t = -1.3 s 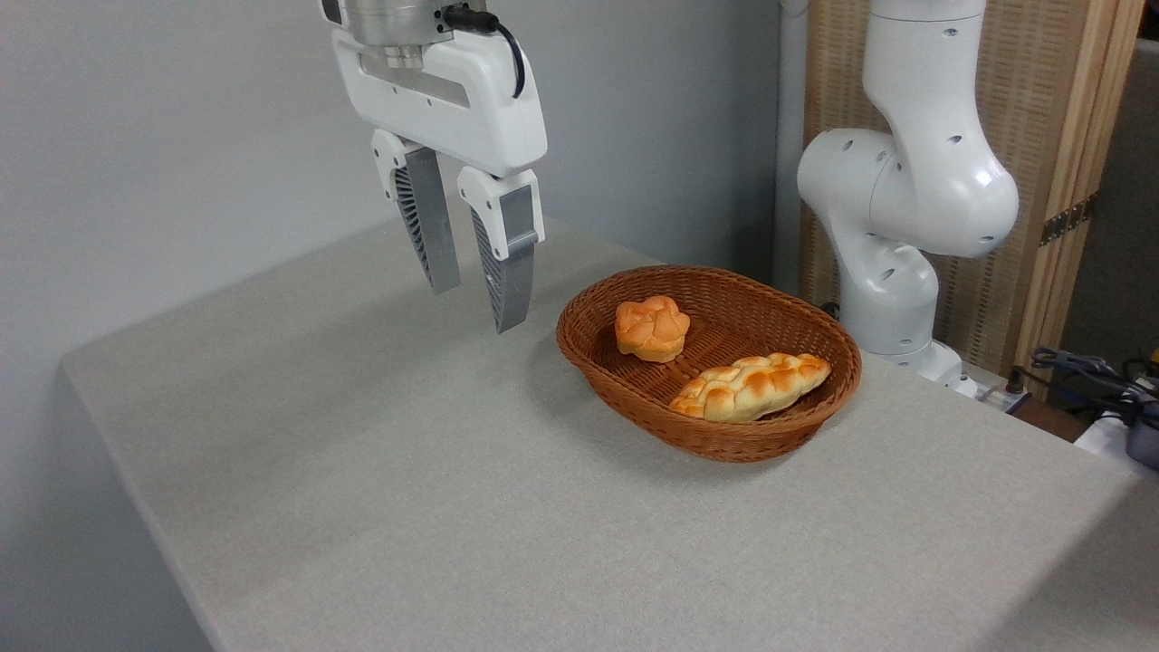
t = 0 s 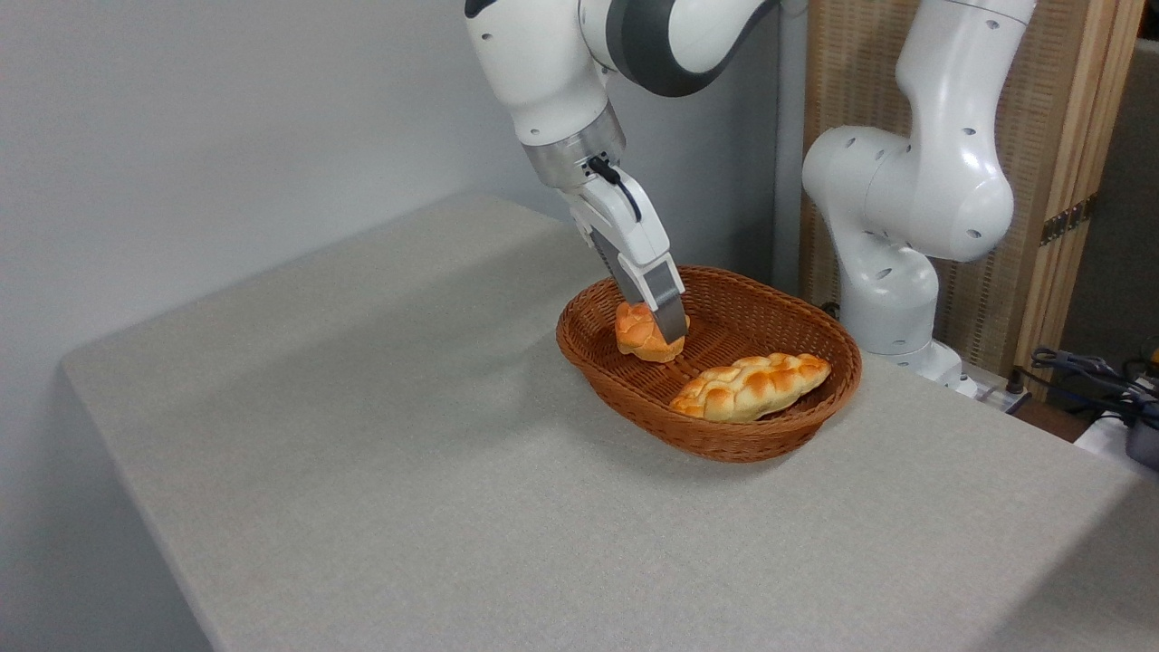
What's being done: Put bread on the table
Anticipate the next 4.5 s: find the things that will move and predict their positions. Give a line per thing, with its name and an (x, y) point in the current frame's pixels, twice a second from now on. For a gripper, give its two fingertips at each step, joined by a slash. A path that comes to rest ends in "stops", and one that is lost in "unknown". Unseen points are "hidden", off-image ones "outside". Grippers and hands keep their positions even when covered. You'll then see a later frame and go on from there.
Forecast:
small round bread bun: (652, 328) (640, 317) (641, 319) (646, 321) (616, 332) (543, 369) (471, 405) (442, 420) stops
robot gripper: (677, 339)/(648, 313) (660, 342)/(636, 317) (650, 347)/(633, 323) (647, 340)/(635, 320) (616, 347)/(604, 326) (540, 382)/(530, 359) (463, 417)/(455, 391) (452, 406)/(433, 374) (484, 363)/(445, 325) (509, 330)/(455, 286)

